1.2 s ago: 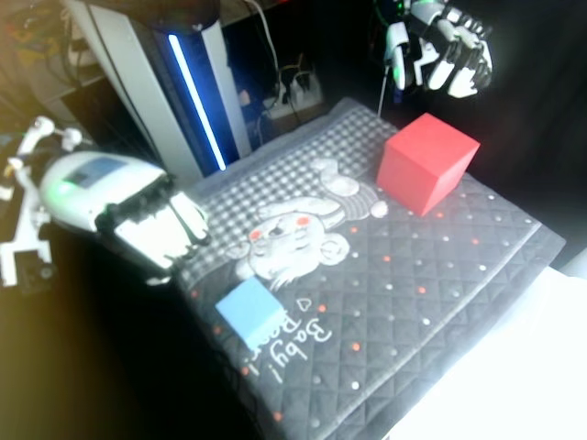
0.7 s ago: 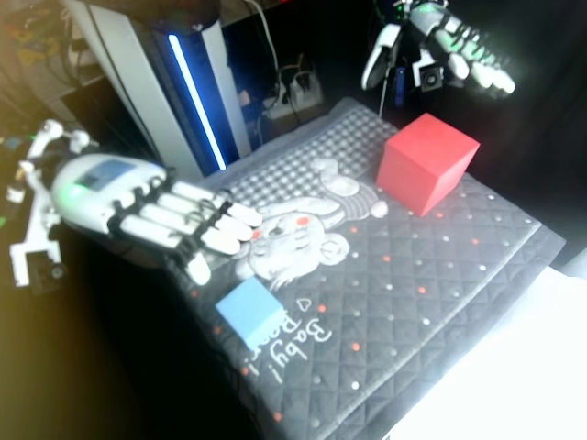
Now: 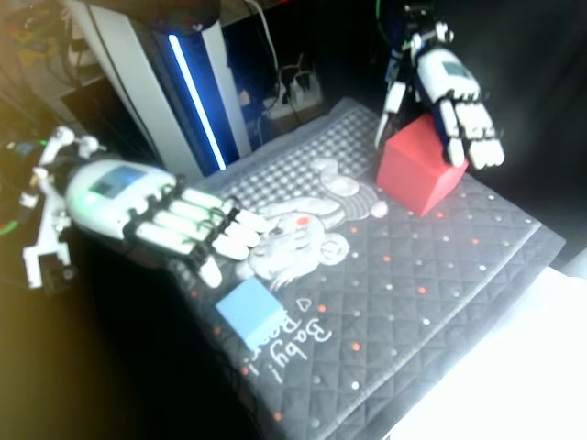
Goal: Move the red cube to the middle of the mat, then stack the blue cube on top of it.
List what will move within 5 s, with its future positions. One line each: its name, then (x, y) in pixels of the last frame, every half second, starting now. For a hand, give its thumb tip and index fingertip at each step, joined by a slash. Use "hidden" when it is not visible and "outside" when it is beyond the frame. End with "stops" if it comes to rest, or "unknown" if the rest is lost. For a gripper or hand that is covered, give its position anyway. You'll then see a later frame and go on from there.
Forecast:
red cube: (427, 163) (416, 159) (397, 151) (363, 186) (344, 207) stops
blue cube: (251, 313) (251, 313) (251, 313) (251, 313) (251, 313) (251, 313) (249, 311) (240, 299) (255, 255) hidden (334, 165)
left robot hand: (193, 234)/(274, 226) (193, 234)/(273, 228) (194, 235)/(274, 228) (192, 236)/(270, 229) (195, 246)/(267, 240) (218, 276)/(274, 289) (237, 274)/(295, 317) (223, 276)/(280, 315) (236, 240)/(296, 243) (275, 175)/(343, 137) (307, 151)/(376, 113)
right robot hand: (377, 148)/(458, 166) (375, 140)/(437, 171) (358, 108)/(409, 138) (325, 143)/(375, 185) (312, 160)/(374, 195) (348, 120)/(440, 116) (359, 116)/(455, 103) (363, 116)/(456, 100) (368, 116)/(460, 96) (377, 116)/(473, 95) (383, 116)/(482, 93)

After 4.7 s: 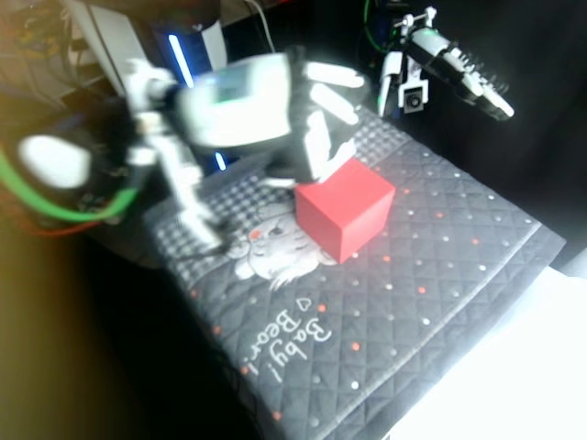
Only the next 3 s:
blue cube: hidden (334, 165) hidden hidden (359, 157) stops
left robot hand: (292, 147)/(364, 93) (316, 154)/(384, 127) (328, 156)/(408, 149) (322, 157)/(404, 149) (296, 162)/(382, 153) (225, 179)/(320, 170) (170, 192)/(269, 188)
right robot hand: (381, 116)/(479, 94) (384, 115)/(484, 93) (387, 115)/(482, 96) (390, 116)/(485, 96) (391, 116)/(485, 93) (393, 103)/(488, 75) (395, 85)/(495, 52)

